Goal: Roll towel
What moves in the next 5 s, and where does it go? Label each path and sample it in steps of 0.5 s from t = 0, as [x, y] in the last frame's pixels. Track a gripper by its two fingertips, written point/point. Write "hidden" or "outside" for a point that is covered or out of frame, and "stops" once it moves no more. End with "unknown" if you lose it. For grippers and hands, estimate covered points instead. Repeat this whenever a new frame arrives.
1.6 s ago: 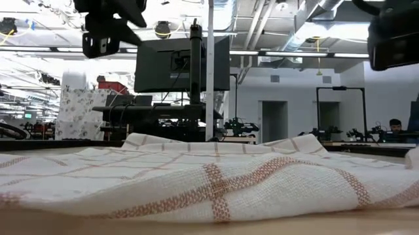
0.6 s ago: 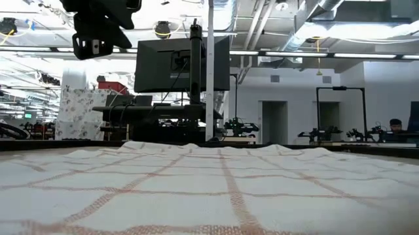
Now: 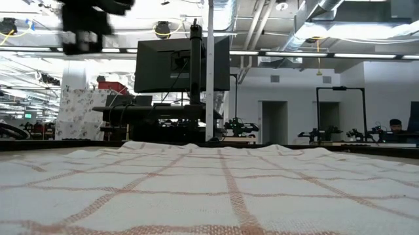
robot's left gripper: [116, 21]/[117, 1] outside outside outside outside outside outside outside stops

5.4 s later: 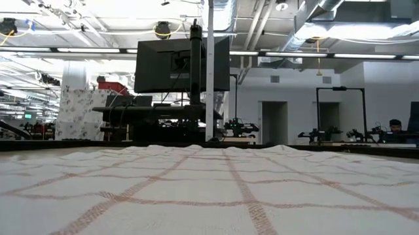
white towel with red checks: [211, 189] [209, 166] [209, 89] [209, 105] [209, 114] [209, 138] [209, 142] [212, 147] [216, 147] [215, 147] [215, 150]
robot's left gripper: outside outside outside outside [42, 21]/[42, 21] [101, 85]/[101, 85] [121, 102]/[121, 102] [129, 120]/[129, 120] [134, 105]/[134, 105] [133, 114]/[133, 114] [134, 114]/[134, 114]
robot's right gripper: outside outside outside outside [403, 59]/[403, 59] [332, 104]/[332, 104] [317, 114]/[317, 114] [312, 135]/[312, 135] [304, 118]/[304, 118] [306, 134]/[306, 134] [305, 134]/[305, 134]

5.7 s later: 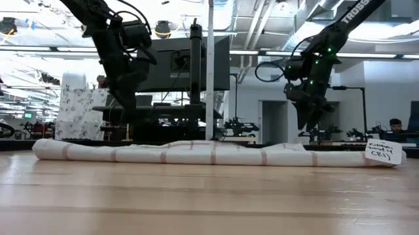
white towel with red checks: [216, 155] [216, 155] [216, 155] [219, 155] [223, 155] [217, 155] [212, 155] [212, 155] [211, 155] [202, 155] [183, 157]
robot's left gripper: [134, 107]/[137, 107] [141, 106]/[144, 103] [127, 116]/[128, 113] [98, 142]/[96, 143] [114, 126]/[113, 126] [101, 148]/[97, 148] [98, 138]/[94, 138] [153, 125]/[153, 126] [136, 144]/[136, 145] [114, 155]/[115, 156] [93, 154]/[96, 154]
robot's right gripper: [299, 127]/[306, 129] [292, 111]/[296, 120] [321, 131]/[317, 139] [346, 151]/[339, 152] [345, 146]/[338, 148] [342, 152]/[333, 154] [341, 146]/[334, 148] [309, 124]/[311, 131] [316, 133]/[325, 138] [313, 163]/[317, 161] [293, 142]/[296, 142]

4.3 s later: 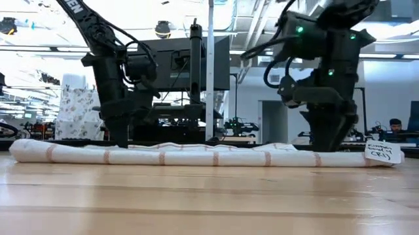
white towel with red checks: [209, 155] [190, 155] [174, 159] [174, 159] [177, 160] [182, 161] [193, 162] [200, 162] stops
robot's left gripper: [122, 153]/[123, 153] [103, 159]/[105, 159] [115, 127]/[117, 127] [91, 150]/[92, 150] [105, 153]/[111, 147] [130, 106]/[131, 104] [117, 151]/[119, 151] [116, 150]/[119, 149] [166, 104]/[168, 101] [182, 18]/[179, 3] outside
robot's right gripper: [318, 161]/[324, 161] [298, 157]/[301, 155] [286, 121]/[290, 126] [297, 154]/[301, 154] [286, 151]/[288, 150] [275, 114]/[278, 119] [290, 151]/[292, 152] [284, 145]/[286, 147] [257, 71]/[257, 78] [298, 25]/[283, 39] [354, 3]/[320, 25]

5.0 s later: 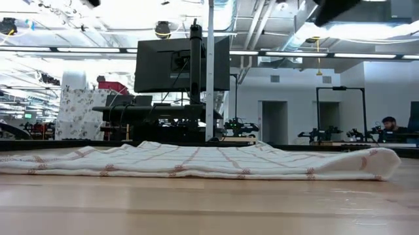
white towel with red checks: [202, 162] [202, 162] [202, 162] [202, 162] [202, 162] [202, 162] [202, 162] [204, 161] [208, 144] [209, 148] [209, 168]
robot's left gripper: outside [81, 118]/[55, 131] [76, 157]/[52, 177] [83, 155]/[64, 174] [95, 149]/[81, 169] [93, 152]/[76, 172] [87, 160]/[80, 168] [54, 166]/[54, 166] outside outside outside
robot's right gripper: [354, 3]/[320, 25] [381, 87]/[344, 94] [370, 111]/[327, 111] [348, 188]/[316, 161] [341, 186]/[314, 158] [357, 193]/[323, 162] [343, 189]/[334, 180] [358, 183]/[358, 183] outside outside outside

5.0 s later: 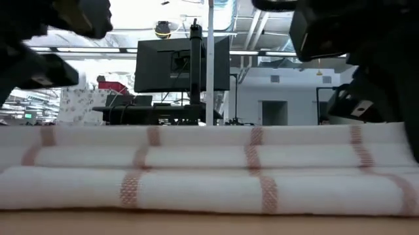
robot's left gripper: outside outside [13, 141]/outside [7, 61]/outside outside outside outside outside outside outside outside
robot's right gripper: outside outside [406, 151]/[383, 160] outside/[406, 19] outside outside outside/[353, 144] [415, 171]/[343, 143] outside/[366, 150] outside/[379, 176] outside/[389, 201]

